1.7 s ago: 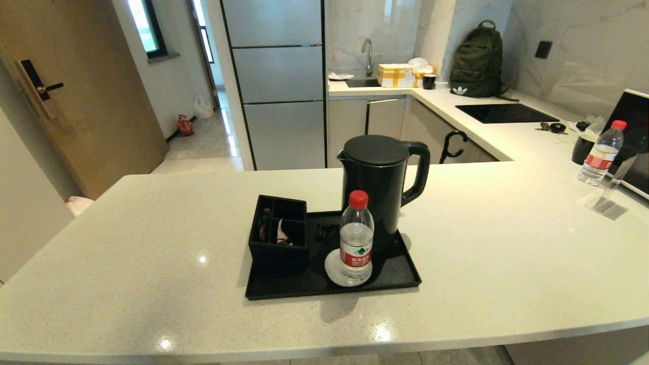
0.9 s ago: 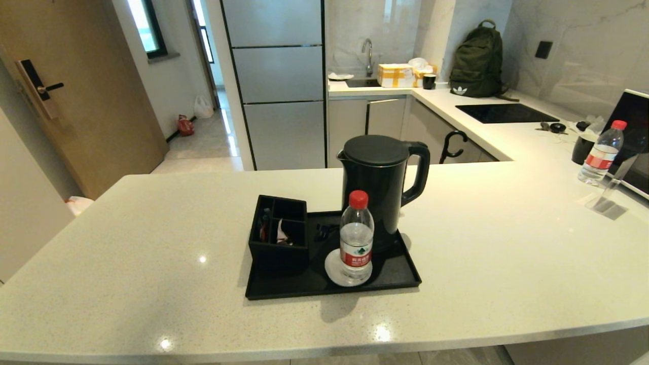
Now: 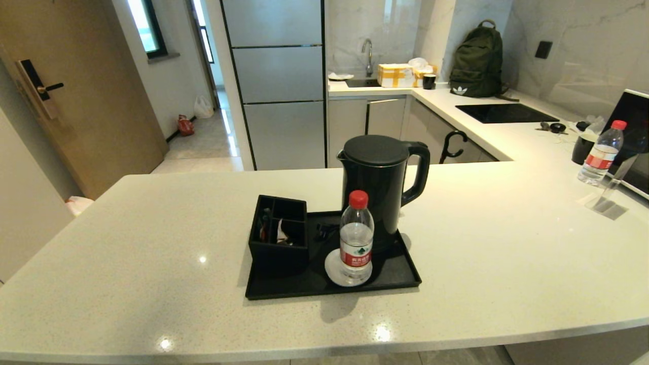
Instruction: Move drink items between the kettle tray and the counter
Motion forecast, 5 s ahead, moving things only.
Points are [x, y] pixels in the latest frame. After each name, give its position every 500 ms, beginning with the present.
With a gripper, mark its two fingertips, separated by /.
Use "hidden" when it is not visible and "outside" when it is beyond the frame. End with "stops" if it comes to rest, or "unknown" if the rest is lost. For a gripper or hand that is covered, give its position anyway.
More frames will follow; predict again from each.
robot's right gripper: outside outside outside [614, 278]/[614, 278] outside [634, 351]/[635, 352] [510, 264]/[512, 264] [443, 215]/[472, 217] [418, 191]/[455, 196] [414, 179]/[452, 185] [411, 172]/[450, 176]

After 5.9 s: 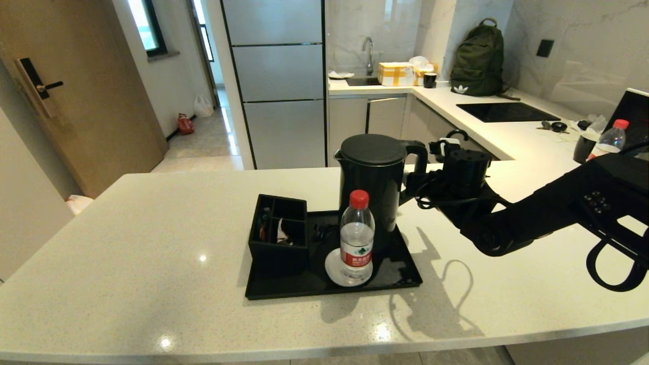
black electric kettle: [375, 186] [376, 180] [378, 174] [392, 165] [415, 154] [445, 172] [461, 179] [465, 180] stops
robot's right gripper: [399, 172]/[428, 173] [408, 173]/[417, 173] [407, 168]/[415, 168] [417, 148]/[426, 149] [453, 145]/[463, 147] [487, 170]/[497, 172] [506, 178]/[516, 181] [506, 182]/[516, 185] [506, 184]/[516, 187] [498, 183]/[527, 191] [495, 184]/[536, 196]

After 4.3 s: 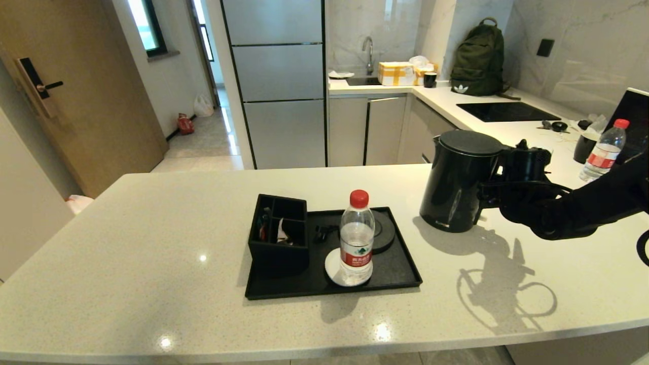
robot's right gripper: [501, 182]/[523, 188] [496, 185]/[534, 195] [491, 184]/[537, 196] [485, 187]/[534, 200] [484, 195]/[537, 205] [481, 198]/[536, 206] [483, 198]/[543, 206] [536, 188]/[576, 193] outside outside outside

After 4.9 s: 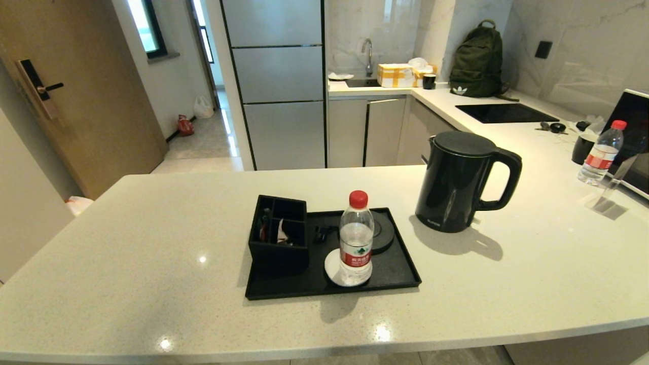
robot's left gripper: outside outside outside outside outside outside outside [48, 337]/[51, 339] [108, 317]/[110, 318] [220, 264]/[222, 264] [234, 226]/[236, 226]

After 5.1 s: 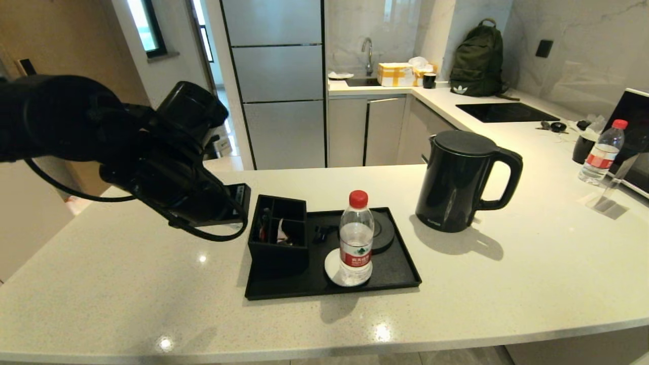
robot's left gripper: [238, 225]/[241, 225] [259, 231]/[261, 232] [275, 225]/[277, 225] [271, 226]/[285, 227] [263, 227]/[298, 228] [266, 227]/[309, 228] [267, 228]/[312, 230] [268, 230]/[314, 232] [269, 231]/[315, 234] [270, 232]/[315, 234] [286, 234]/[298, 235]

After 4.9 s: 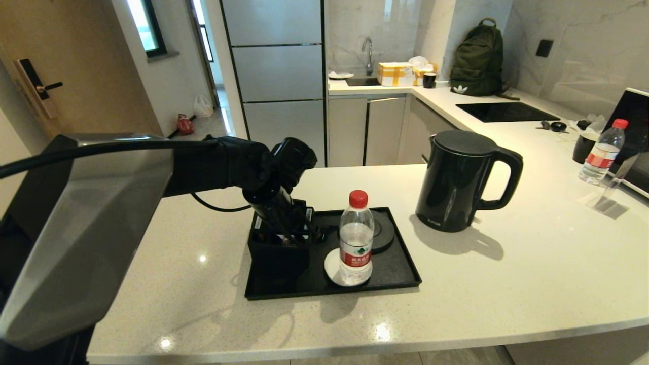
robot's left gripper: [281, 234]/[303, 235] [290, 236]/[292, 236] [289, 212]/[291, 212] [283, 214]/[285, 214] [273, 220]/[294, 220] [269, 231]/[306, 233] [271, 235]/[313, 239] [271, 235]/[315, 239] [272, 234]/[315, 237] [292, 236]/[294, 236] [287, 238]/[289, 238]

